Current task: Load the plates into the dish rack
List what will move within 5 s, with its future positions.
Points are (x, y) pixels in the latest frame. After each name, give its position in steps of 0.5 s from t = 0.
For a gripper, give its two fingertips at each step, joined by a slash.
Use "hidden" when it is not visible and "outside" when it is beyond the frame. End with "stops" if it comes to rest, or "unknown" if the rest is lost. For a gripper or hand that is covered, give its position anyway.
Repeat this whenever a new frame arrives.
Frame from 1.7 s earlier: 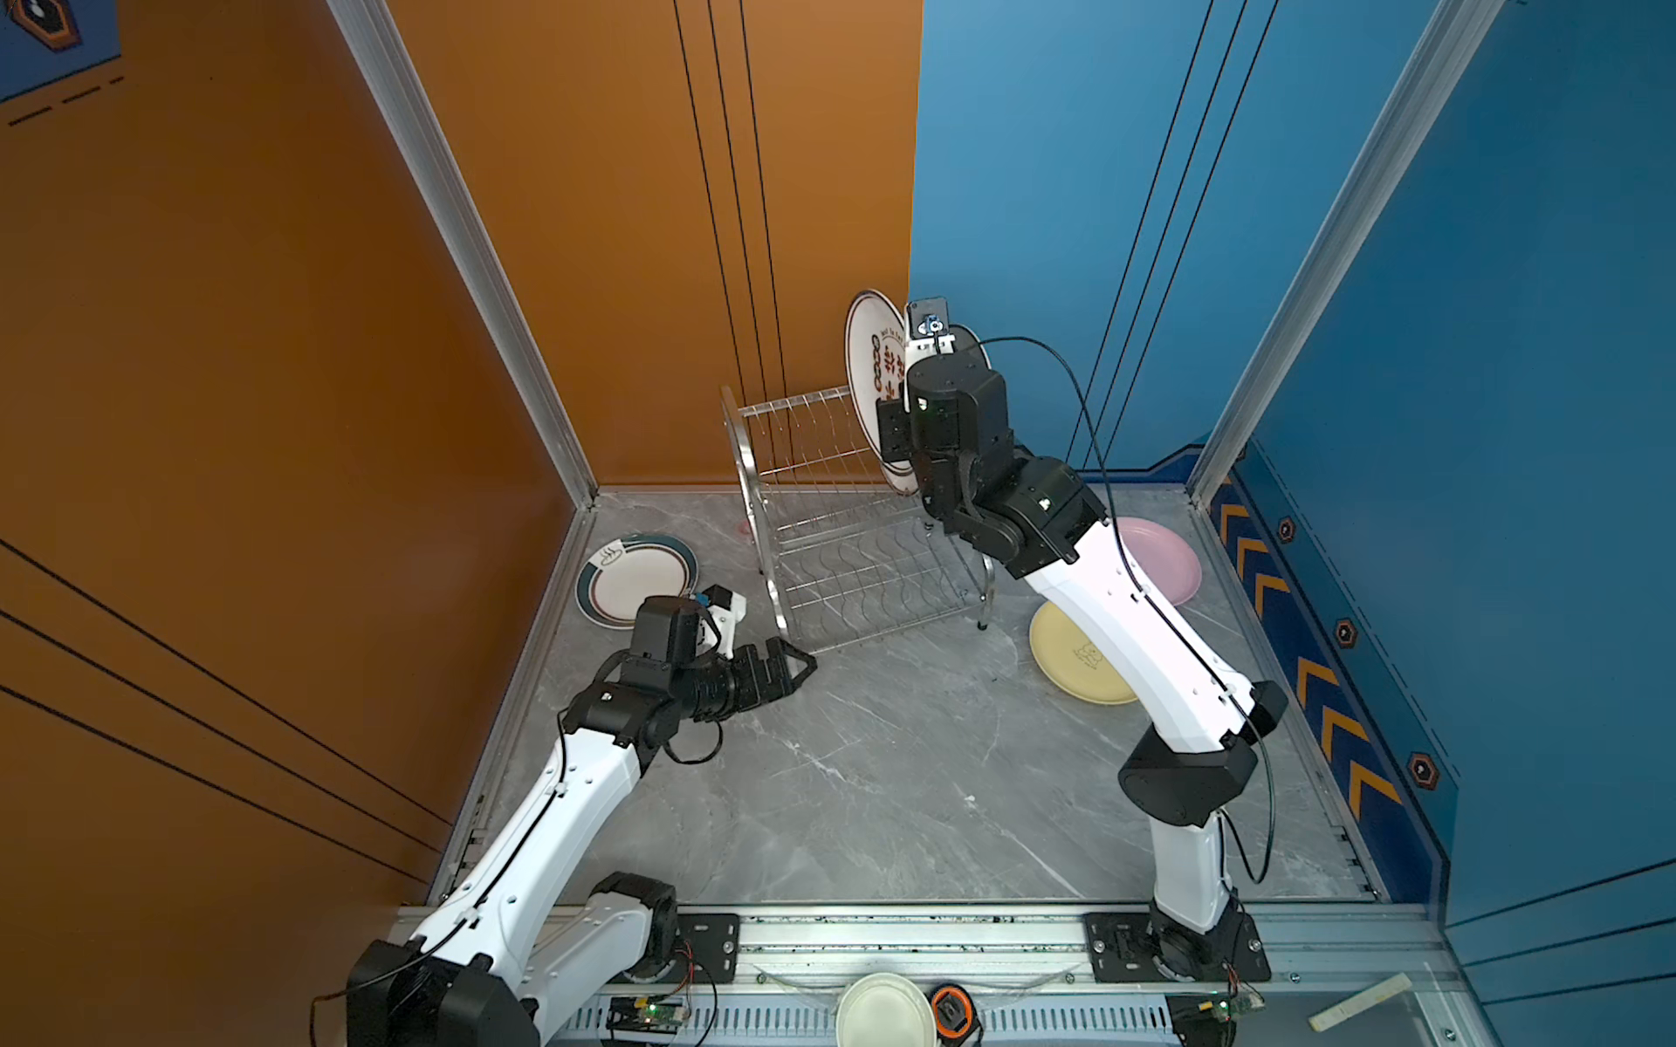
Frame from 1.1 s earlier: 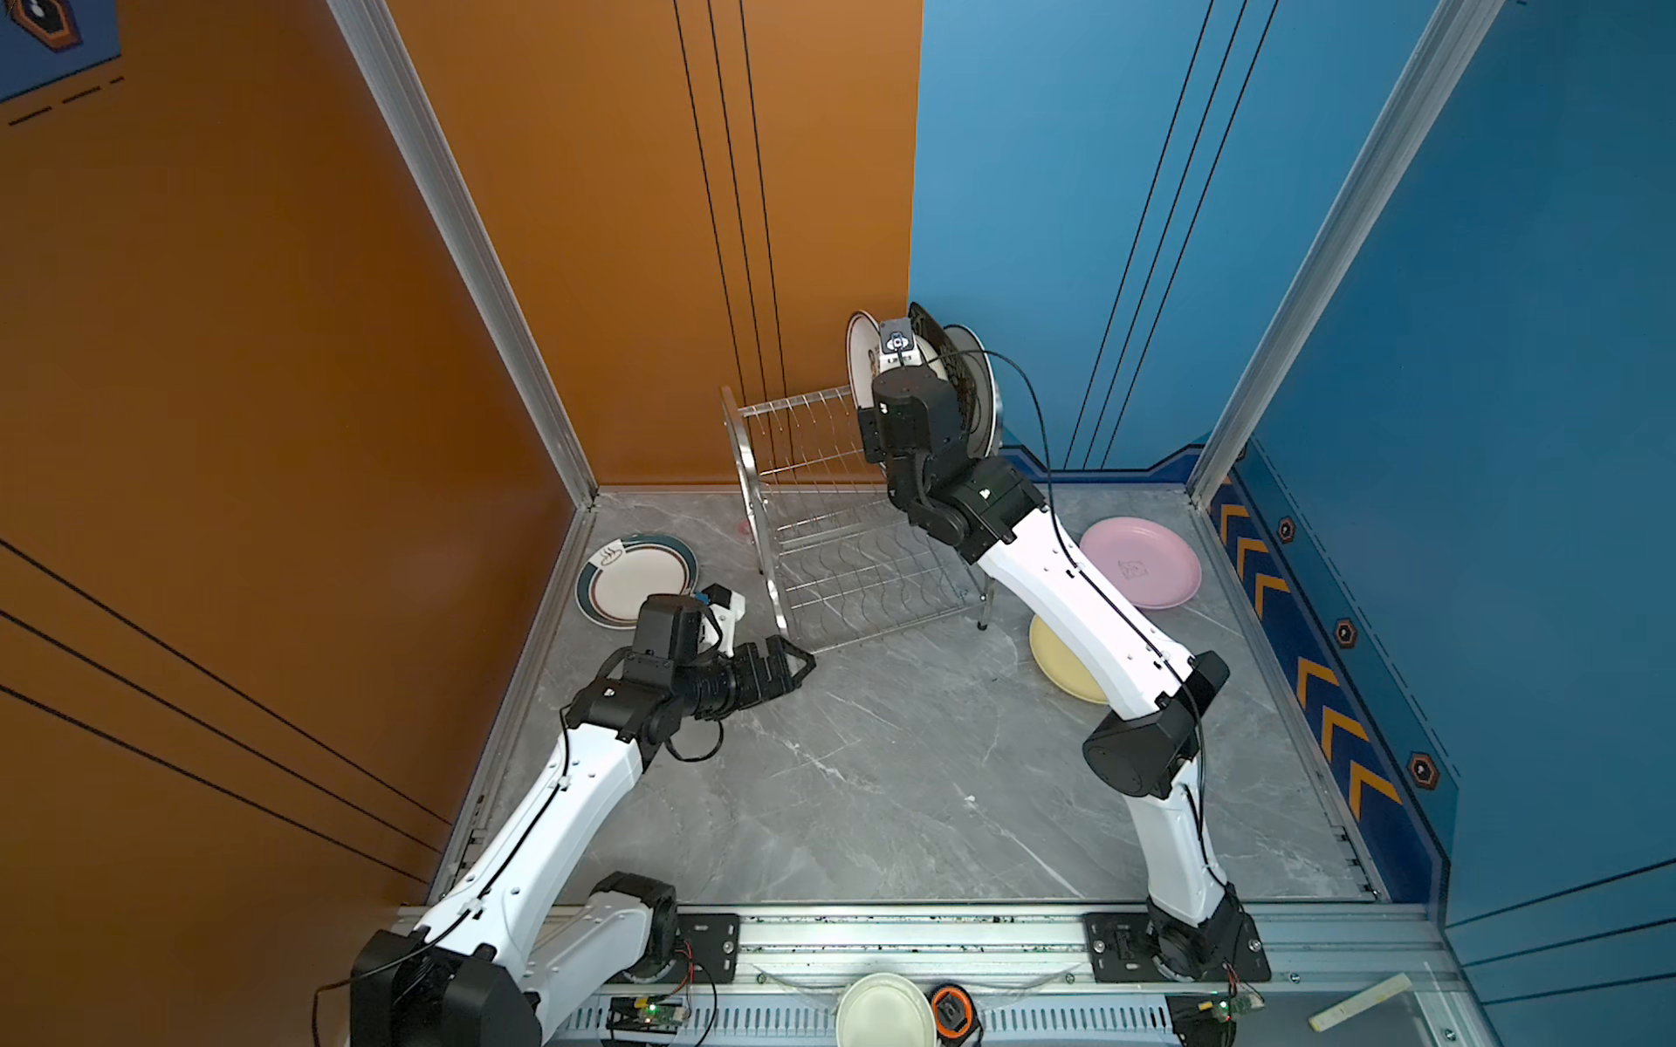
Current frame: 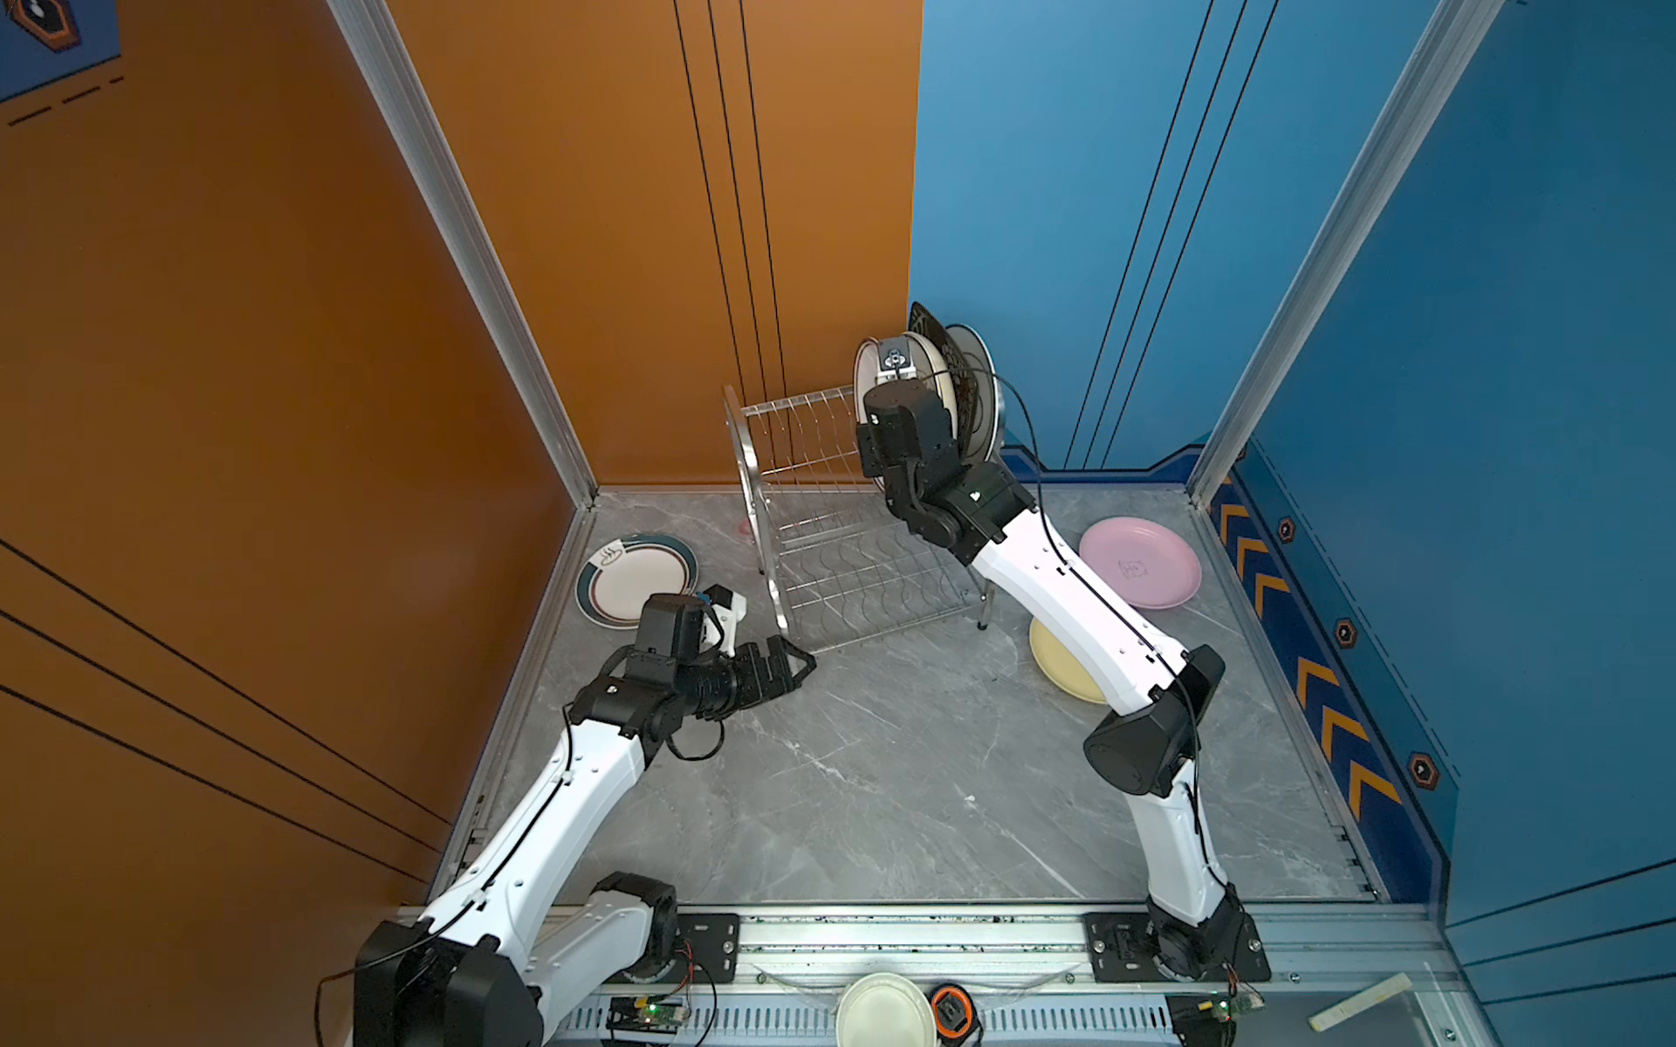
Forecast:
yellow plate: (1092, 647) (1092, 647) (1092, 647) (1092, 647) (1092, 647) (1092, 647) (1091, 646) (1089, 643) (1084, 643) (1055, 660) (986, 684)
robot's left gripper: (764, 684)/(814, 663) (763, 682)/(813, 662) (766, 682)/(815, 663) (769, 684)/(819, 666) (777, 696)/(826, 678) (785, 699)/(833, 682) (788, 700)/(838, 682) (790, 702)/(840, 684) (797, 696)/(847, 679) (815, 696)/(861, 681) (845, 679)/(884, 664)
robot's right gripper: (890, 408)/(911, 405) (874, 409)/(916, 401) (892, 421)/(948, 412) (992, 520)/(1046, 518) (1107, 612)/(1152, 636) (1138, 659)/(1173, 687) (1136, 678)/(1155, 695) (1143, 677)/(1145, 678) (1143, 678)/(1145, 679) (1127, 685)/(1129, 686) (1061, 698)/(1064, 698)

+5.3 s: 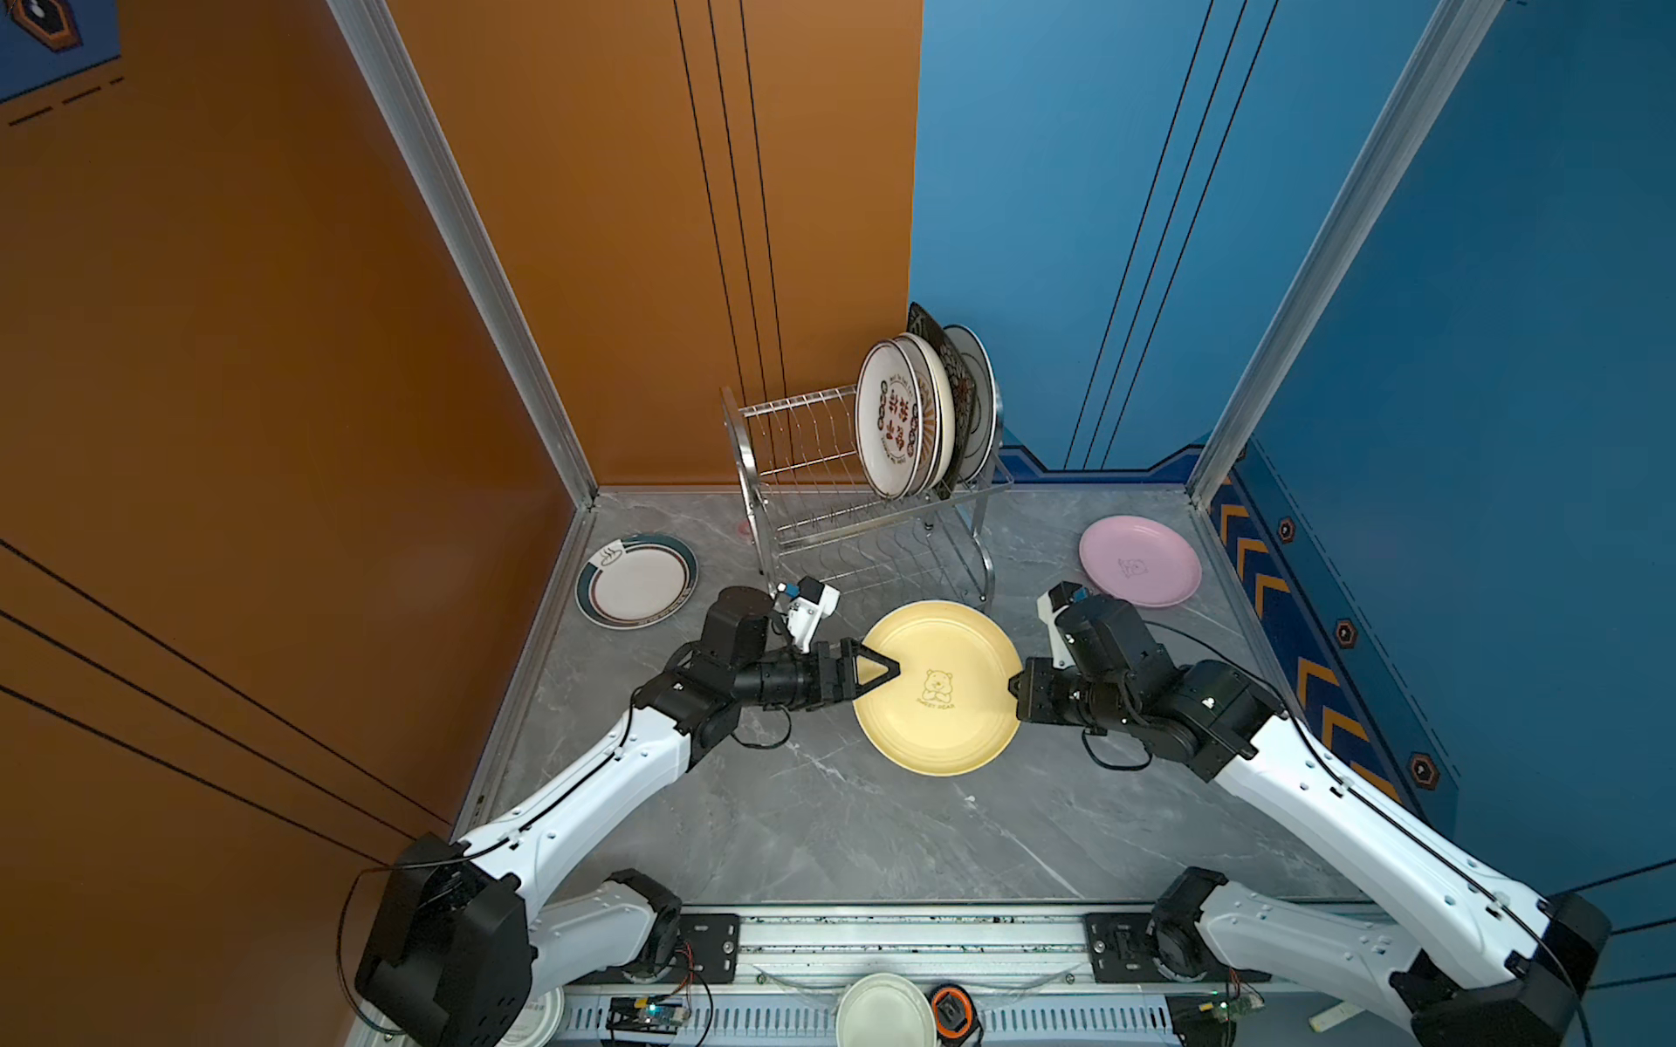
yellow plate: (938, 688) (924, 681) (911, 674) (909, 671) (926, 652) (954, 623) (944, 557) (897, 467) (860, 412) stops
robot's left gripper: (866, 681)/(898, 670) (879, 676)/(888, 672) (874, 670)/(879, 668) (876, 670)/(880, 668) (865, 667)/(880, 659) (796, 659)/(833, 641) (756, 671)/(805, 652) (746, 674)/(797, 654) stops
robot's right gripper: (1012, 685)/(1015, 686) (987, 670)/(989, 671) (958, 661)/(989, 665) (936, 657)/(946, 659) (941, 655)/(945, 656) (986, 620)/(994, 620) (986, 550)/(997, 549) (939, 451)/(953, 449) (889, 404)/(901, 402) (889, 387)/(901, 386) (882, 400)/(893, 398)

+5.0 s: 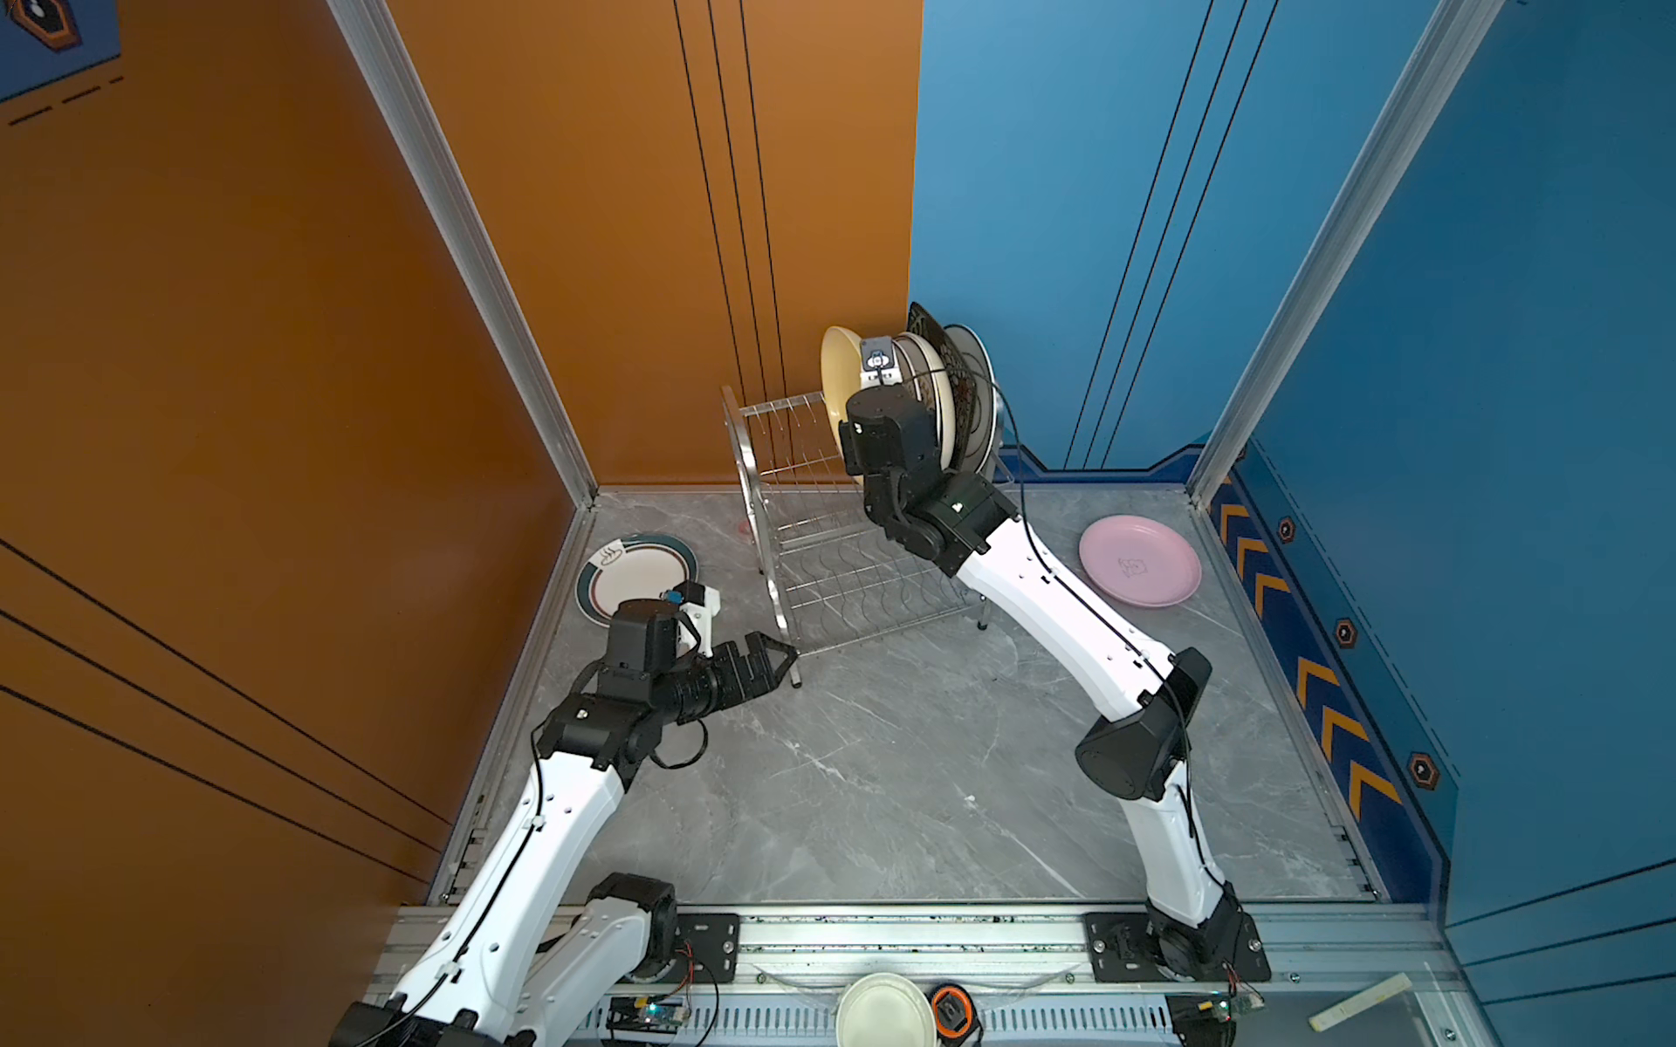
robot's left gripper: (742, 675)/(793, 654) (741, 675)/(792, 653) (740, 674)/(791, 652) (740, 674)/(791, 653) (740, 673)/(790, 652) (750, 677)/(801, 659) (780, 679)/(831, 665) (791, 678)/(843, 664) stops
robot's right gripper: (882, 400)/(893, 398) (886, 393)/(897, 391) (878, 405)/(889, 404) (860, 421)/(890, 415) (871, 407)/(924, 398) (922, 461)/(981, 454) (1043, 544)/(1095, 555) (1128, 587)/(1173, 618) (1162, 591)/(1201, 626) (1169, 589)/(1194, 615) (1165, 596)/(1184, 616)

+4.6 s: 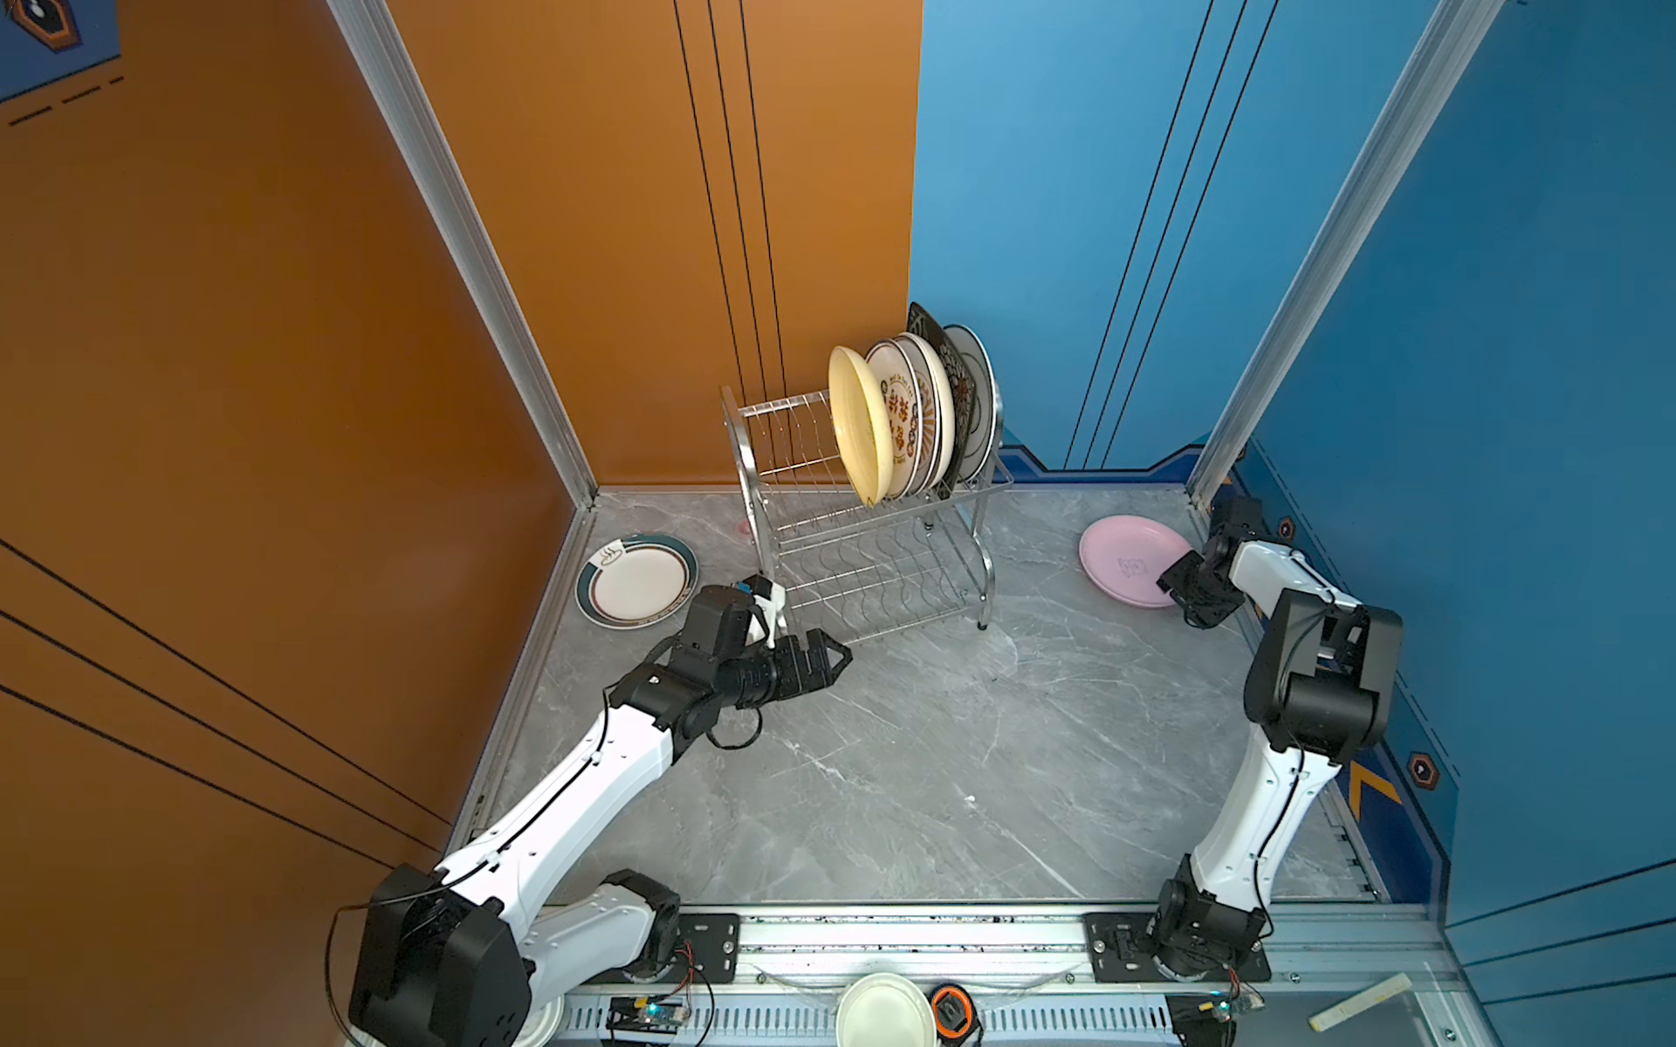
pink plate: (1139, 560) (1138, 559) (1136, 558) (1134, 571) (1115, 581) (1049, 615) (965, 652) (929, 654) (894, 656) (874, 657) (867, 654)
robot's left gripper: (799, 673)/(851, 656) (799, 670)/(851, 653) (798, 669)/(850, 651) (806, 670)/(858, 655) (818, 673)/(869, 661) (842, 666)/(887, 654) (855, 659)/(893, 646) (855, 653)/(873, 645) (845, 655)/(850, 651) (833, 651)/(838, 648) (827, 649)/(831, 646)
robot's right gripper: (1168, 590)/(1191, 614) (1166, 596)/(1182, 613) (1179, 591)/(1181, 593) (1188, 602)/(1190, 604) (1181, 617)/(1183, 619) (1119, 638)/(1121, 640) (1027, 665)/(1029, 665) (974, 655)/(976, 655) (935, 636)/(957, 638) (896, 632)/(909, 637) (894, 631)/(897, 633)

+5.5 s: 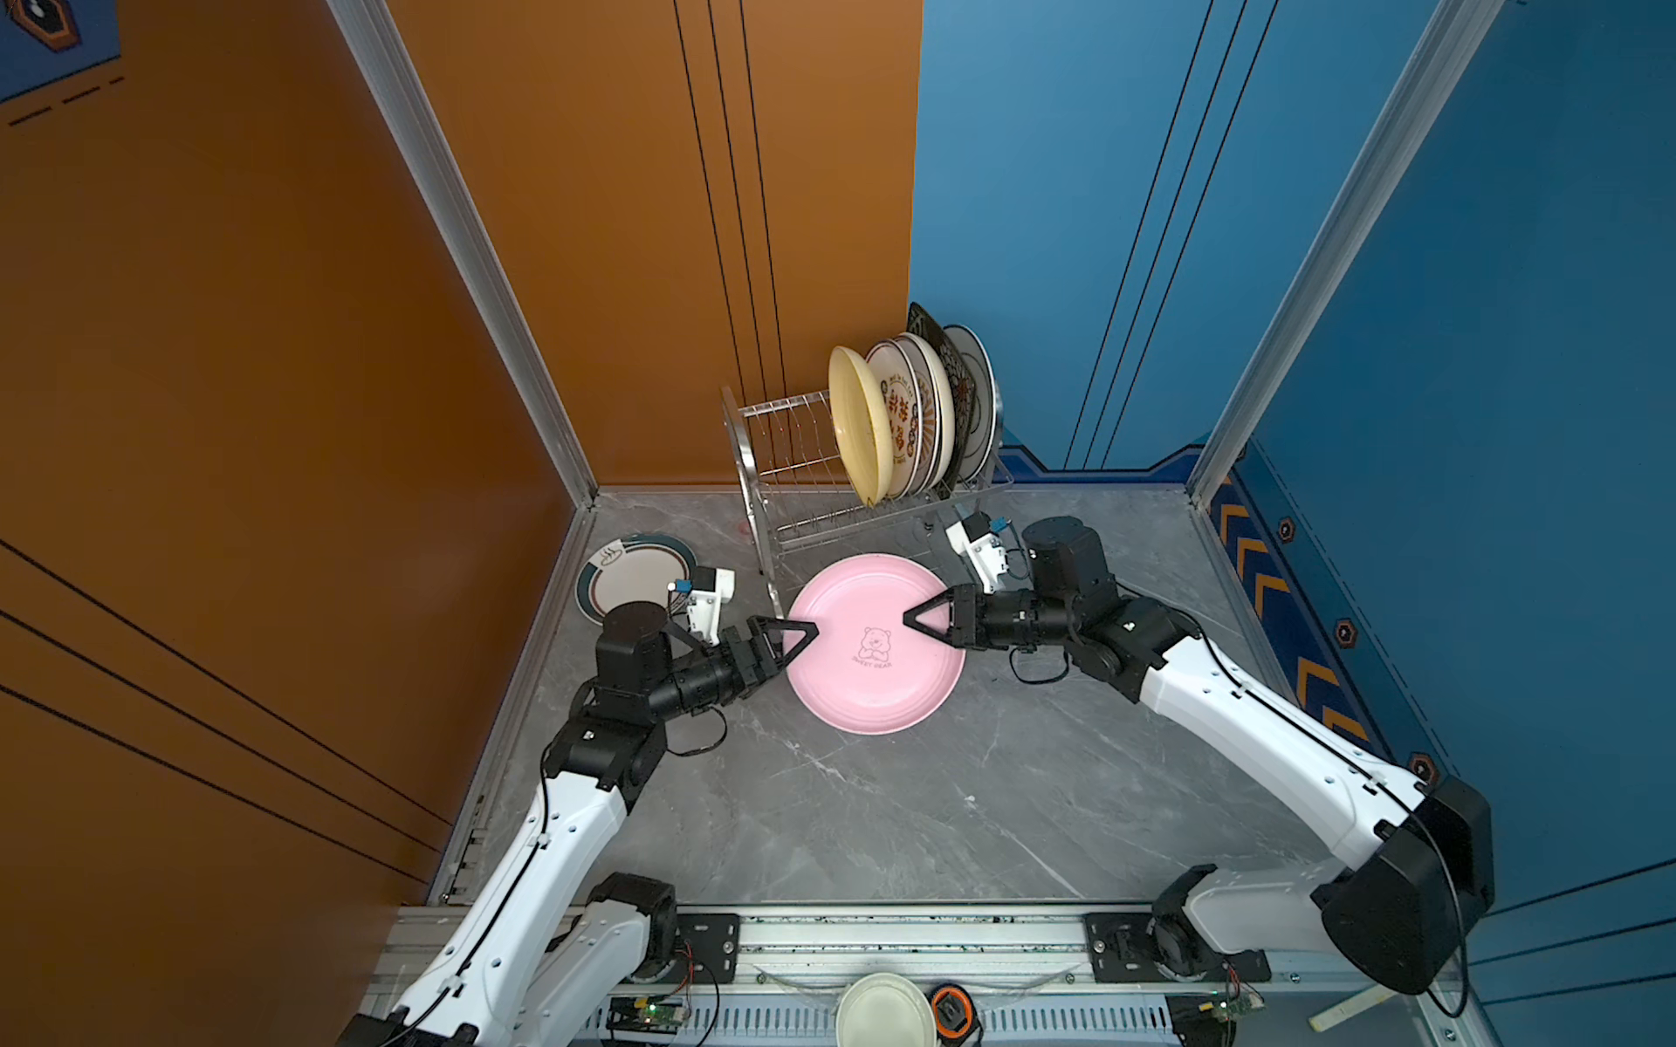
pink plate: (875, 644) (905, 600) (888, 512) (841, 431) (829, 418) (827, 421) (825, 424) (829, 425) stops
robot's left gripper: (793, 649)/(815, 630) (753, 668)/(791, 641) (730, 673)/(779, 648) stops
robot's right gripper: (905, 620)/(910, 621) (948, 580)/(957, 578) (934, 487)/(946, 485) (882, 416)/(896, 413) (846, 396)/(858, 394) (850, 400)/(861, 398) (854, 402)/(864, 400) (847, 413)/(866, 409) (839, 419)/(872, 411) (840, 404)/(882, 394) (853, 425)/(903, 414)

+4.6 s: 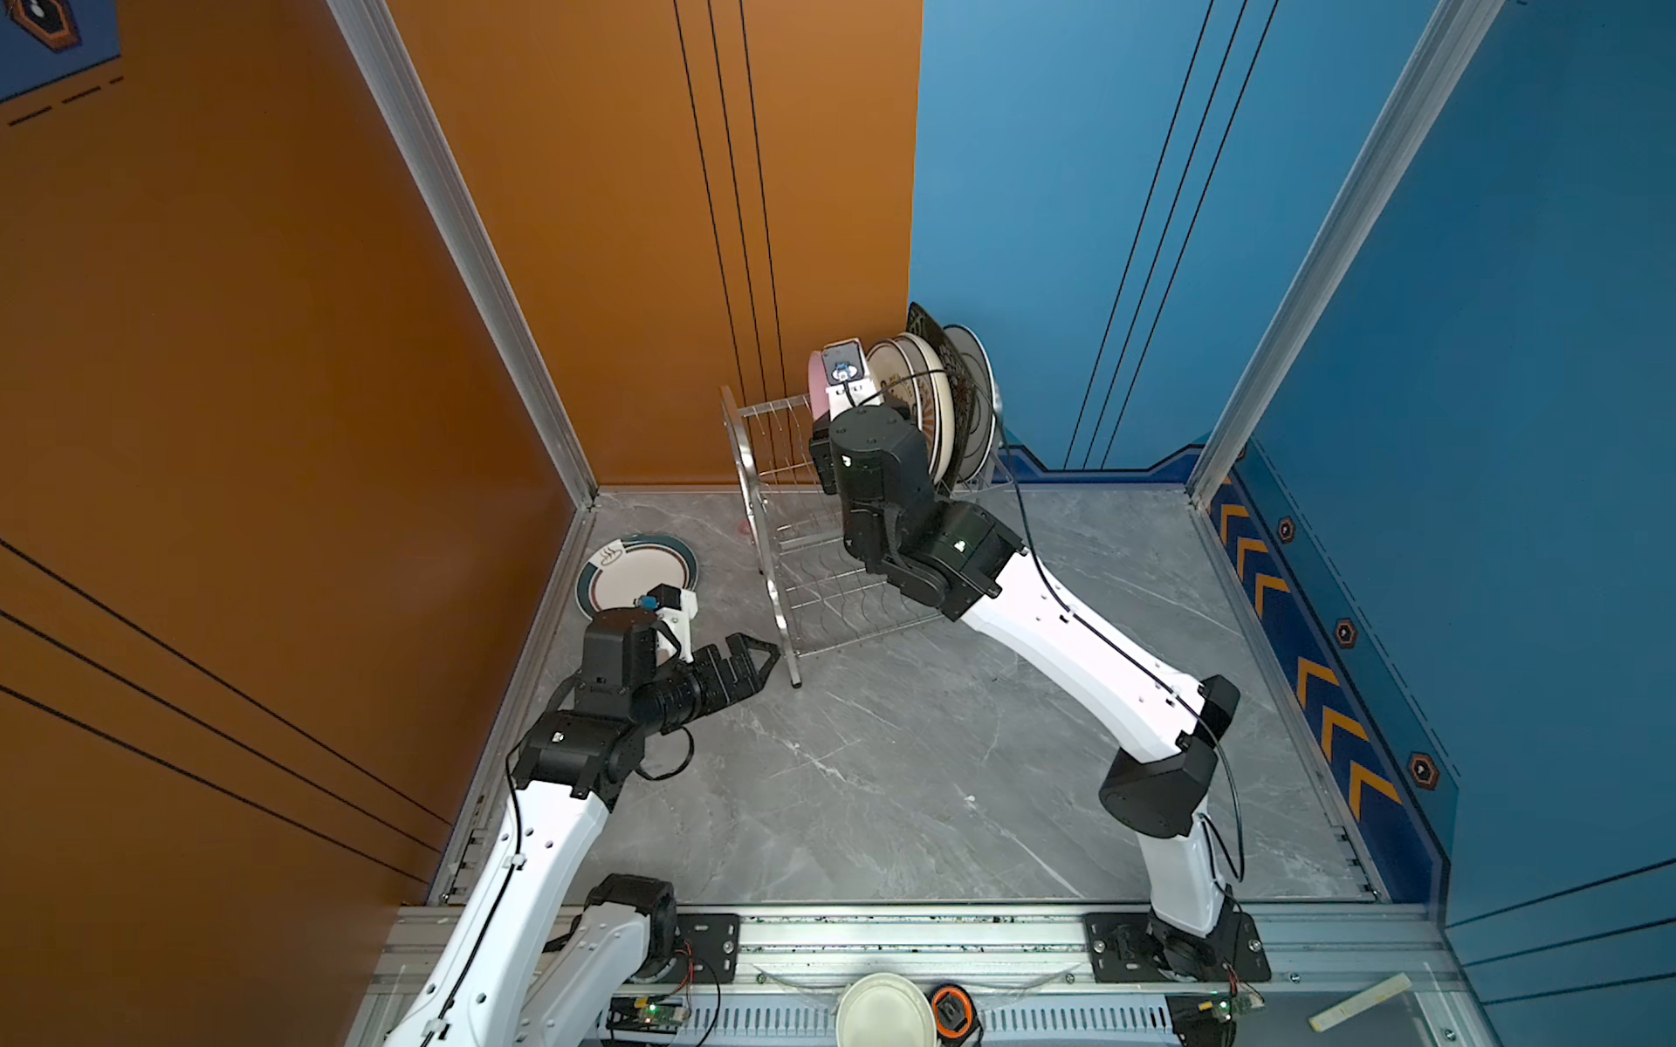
robot's left gripper: (725, 676)/(777, 652) (720, 676)/(772, 650) (691, 676)/(744, 642) (649, 670)/(698, 627) (621, 658)/(648, 615) (624, 634)/(642, 601) (627, 635)/(639, 606) (624, 625)/(630, 604) (625, 608)/(626, 605) (628, 623)/(629, 620) (618, 637)/(620, 634)
robot's right gripper: (842, 404)/(885, 394) (862, 441)/(913, 429) (935, 529)/(982, 522) (991, 574)/(1036, 576) (1029, 579)/(1070, 589) (1042, 581)/(1081, 594) (1045, 580)/(1084, 594) (1046, 580)/(1084, 594) (1046, 579)/(1084, 595) (1041, 587)/(1078, 602) (1014, 605)/(1049, 618)

